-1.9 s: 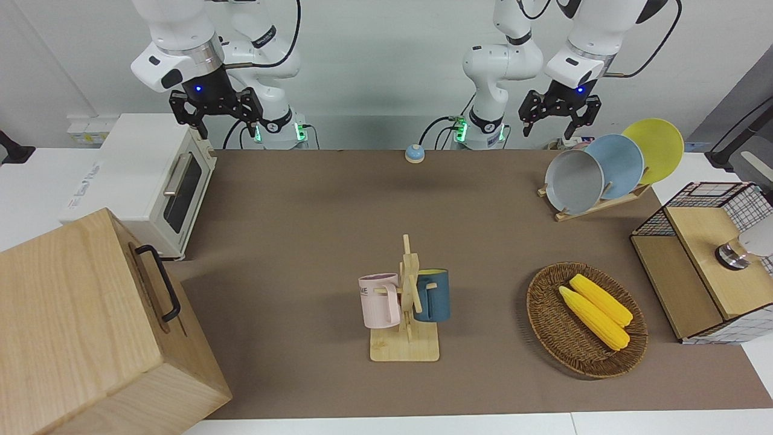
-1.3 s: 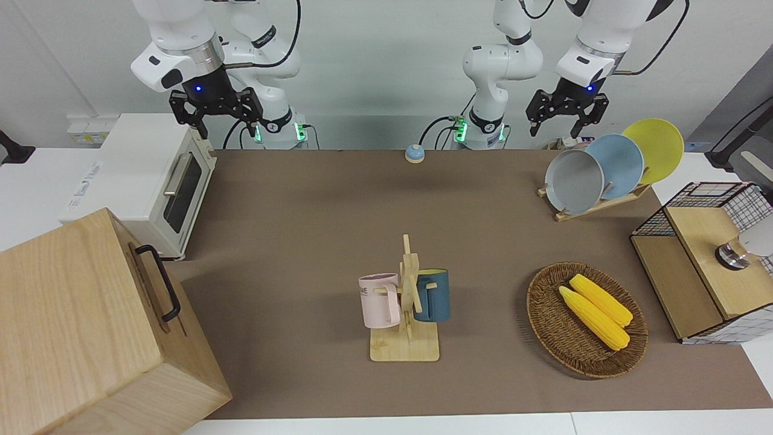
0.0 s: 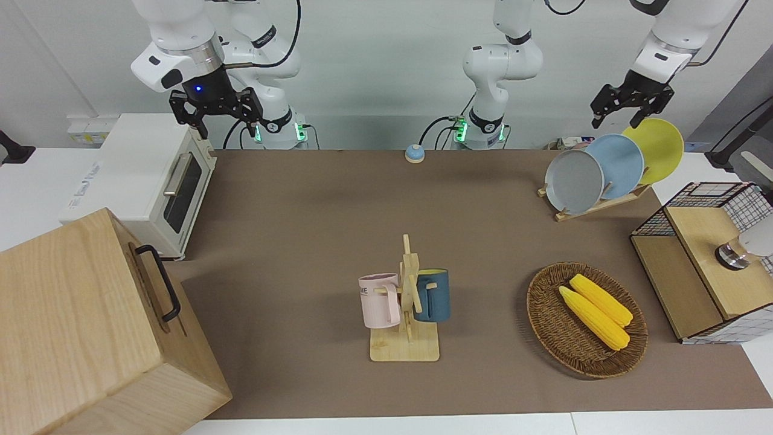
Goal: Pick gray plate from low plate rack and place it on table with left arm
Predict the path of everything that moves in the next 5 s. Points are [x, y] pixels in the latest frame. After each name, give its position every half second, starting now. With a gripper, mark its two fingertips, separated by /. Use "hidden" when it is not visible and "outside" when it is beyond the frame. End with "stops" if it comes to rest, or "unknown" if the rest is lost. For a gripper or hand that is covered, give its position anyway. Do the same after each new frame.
gray plate: [574, 181] [574, 181] [574, 181] [574, 181] [574, 181] [574, 181] [574, 181] [574, 179] [566, 166] [555, 147] [528, 138]
robot's left gripper: [596, 127]/[631, 126] [606, 126]/[641, 125] [598, 143]/[631, 142] [586, 156]/[617, 155] [577, 164]/[606, 163] [572, 168]/[600, 167] [582, 170]/[587, 170] [583, 170]/[586, 170] [590, 153]/[593, 153] [583, 131]/[587, 131] [542, 127]/[546, 128]

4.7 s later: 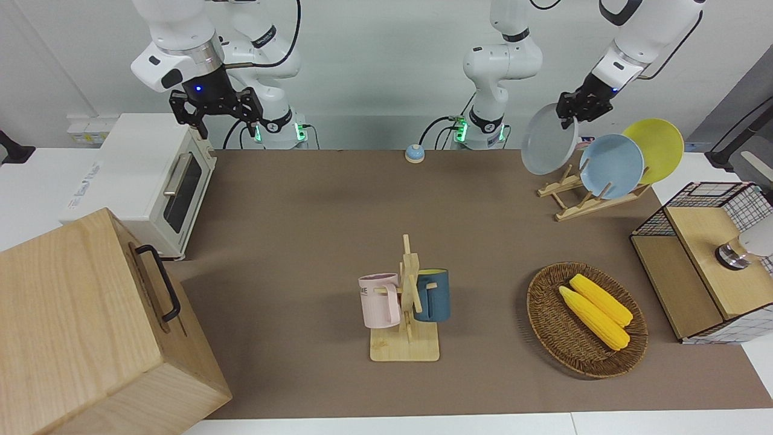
gray plate: [550, 139] [515, 141] [495, 153] [485, 165] [479, 175] [475, 183] [473, 186] [470, 192] stops
robot's left gripper: [563, 128]/[567, 129] [527, 129]/[530, 130] [508, 147]/[511, 148] [497, 157]/[500, 158] [492, 167]/[494, 168] [490, 179]/[493, 181] [491, 183]/[495, 185] [492, 180]/[511, 191] [513, 176]/[539, 186] [548, 146]/[582, 153] [563, 123]/[602, 128]

